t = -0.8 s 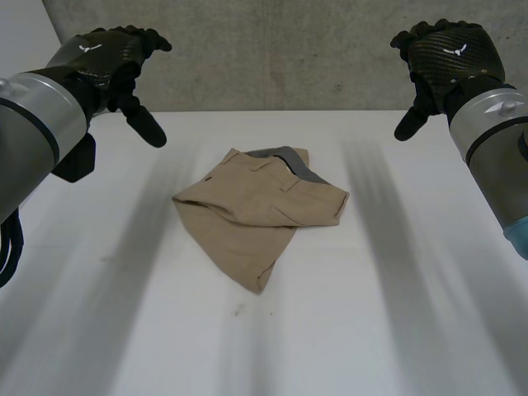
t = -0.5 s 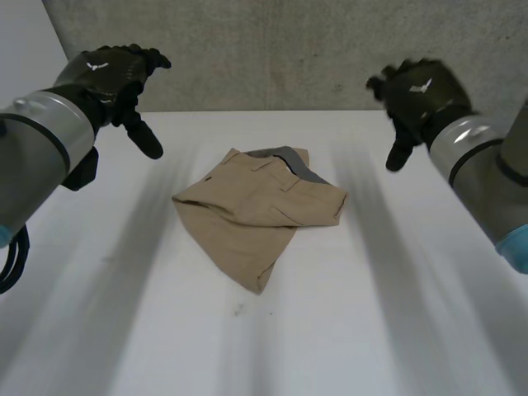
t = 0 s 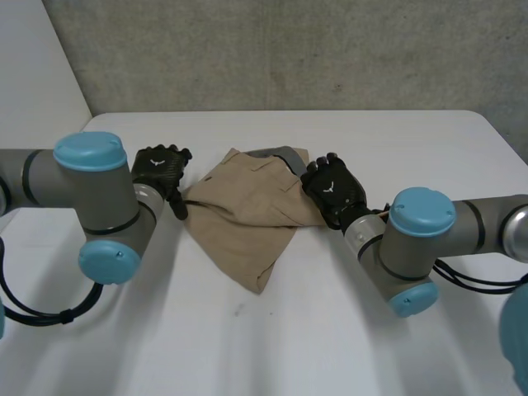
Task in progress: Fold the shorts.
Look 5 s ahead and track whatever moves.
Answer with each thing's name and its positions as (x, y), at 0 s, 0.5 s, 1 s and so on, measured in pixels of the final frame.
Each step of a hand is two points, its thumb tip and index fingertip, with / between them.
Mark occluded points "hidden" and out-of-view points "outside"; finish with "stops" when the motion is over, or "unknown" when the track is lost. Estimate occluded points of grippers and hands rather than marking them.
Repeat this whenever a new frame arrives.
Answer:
khaki shorts: (255, 210) (260, 210) (325, 257) (325, 257) (331, 246) (343, 240) (320, 145) (296, 111) (288, 159) (280, 206) (276, 248)
left robot hand: (182, 216)/(189, 155) (191, 208)/(196, 153) (199, 215)/(209, 152) (211, 241)/(228, 185) (202, 241)/(226, 184) (211, 235)/(227, 190) outside outside outside (182, 304)/(191, 282) (175, 335)/(184, 314)
right robot hand: (325, 213)/(304, 180) (346, 223)/(335, 205) (489, 282)/(429, 215) (348, 213)/(327, 147) (335, 177)/(321, 141) (355, 164)/(333, 141) outside outside outside (377, 278)/(367, 257) (387, 302)/(372, 281)

